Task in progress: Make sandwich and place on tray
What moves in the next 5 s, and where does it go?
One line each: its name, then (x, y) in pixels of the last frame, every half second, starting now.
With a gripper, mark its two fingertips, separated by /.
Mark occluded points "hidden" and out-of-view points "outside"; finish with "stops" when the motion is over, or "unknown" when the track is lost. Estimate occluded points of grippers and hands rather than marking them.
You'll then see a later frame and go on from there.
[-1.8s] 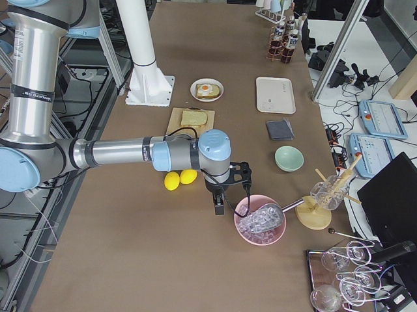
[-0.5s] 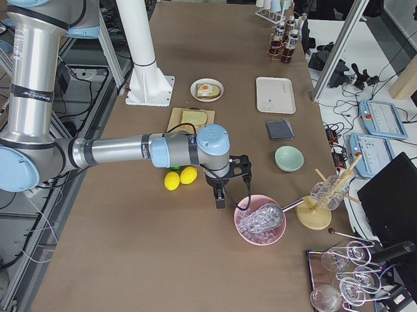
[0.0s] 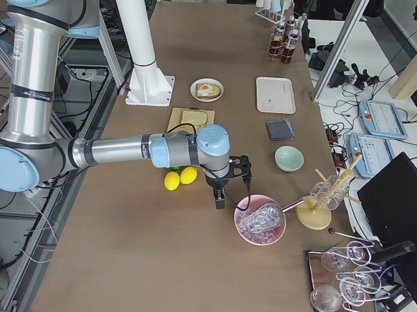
robot's right gripper: (218, 183)/(221, 205) (218, 184)/(220, 207) (216, 185)/(217, 208) (215, 181)/(217, 204) (214, 169)/(217, 191) (212, 151)/(215, 171) (211, 131)/(212, 149) (207, 116)/(206, 132) (199, 112)/(197, 125) (197, 115)/(195, 126) (197, 118)/(195, 128)

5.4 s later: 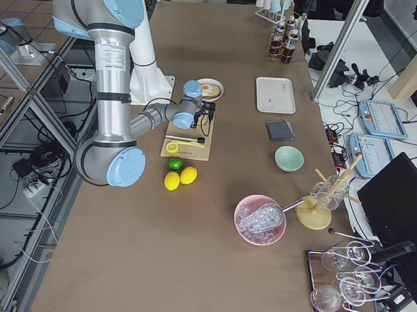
plain bread slice: (194, 118) (199, 110) (203, 101) (206, 94) (207, 91) (208, 88) stops
robot's left gripper: outside outside outside outside outside outside outside (227, 8)/(228, 9) (224, 30)/(225, 32) (216, 48)/(217, 52) (209, 64)/(209, 69)
robot's right gripper: (196, 120)/(195, 128) (196, 122)/(196, 122) (200, 105)/(200, 106) (208, 90)/(207, 91) (209, 88)/(209, 88) (208, 88)/(208, 89) (210, 84)/(208, 91) (217, 87)/(214, 102) (229, 104)/(227, 120) (235, 129)/(235, 146) (233, 147)/(234, 165)

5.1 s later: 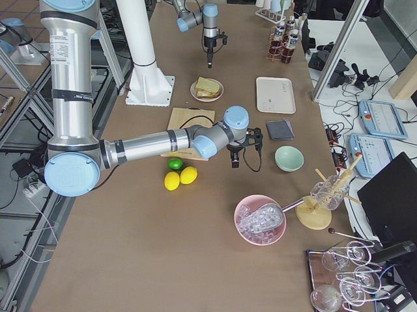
plain bread slice: (208, 85) (208, 85) (208, 85) (207, 85) (219, 83) (237, 80) (252, 82) (266, 85) (278, 88) stops
round white plate: (207, 90) (207, 90) (207, 90) (206, 90) (218, 88) (236, 85) (251, 87) (265, 90) (276, 92) stops
bread slice with fried egg: (208, 91) (208, 91) (208, 91) (207, 91) (219, 89) (237, 86) (252, 88) (266, 91) (277, 93) stops
robot's left gripper: (208, 67)/(208, 72) (207, 74)/(207, 78) (206, 78)/(206, 81) (206, 80)/(205, 81) (210, 78)/(210, 79) (235, 74)/(235, 74) (261, 75)/(261, 75) (269, 79)/(270, 79) (270, 79)/(271, 80) (271, 64)/(275, 67) (265, 44)/(266, 48)
robot's right gripper: (232, 148)/(233, 167) (229, 152)/(229, 171) (227, 153)/(227, 172) (227, 154)/(227, 173) (227, 153)/(227, 172) (227, 153)/(227, 172) (227, 153)/(227, 172) (228, 152)/(228, 171) (228, 151)/(228, 169) (231, 145)/(231, 164) (234, 151)/(234, 170)

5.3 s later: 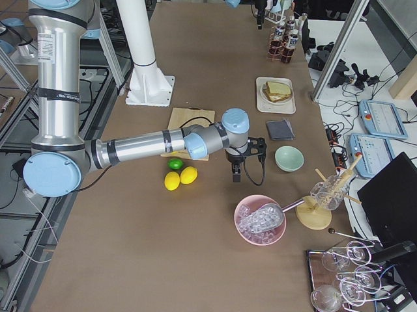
robot's left gripper: (262, 26)/(260, 31) (246, 1)/(242, 6) outside outside stops
robot's right gripper: (236, 160)/(236, 179) (232, 176)/(235, 197) (213, 197)/(216, 219) (208, 200)/(211, 223) (208, 200)/(210, 223) (206, 199)/(208, 222) (208, 196)/(210, 219) stops

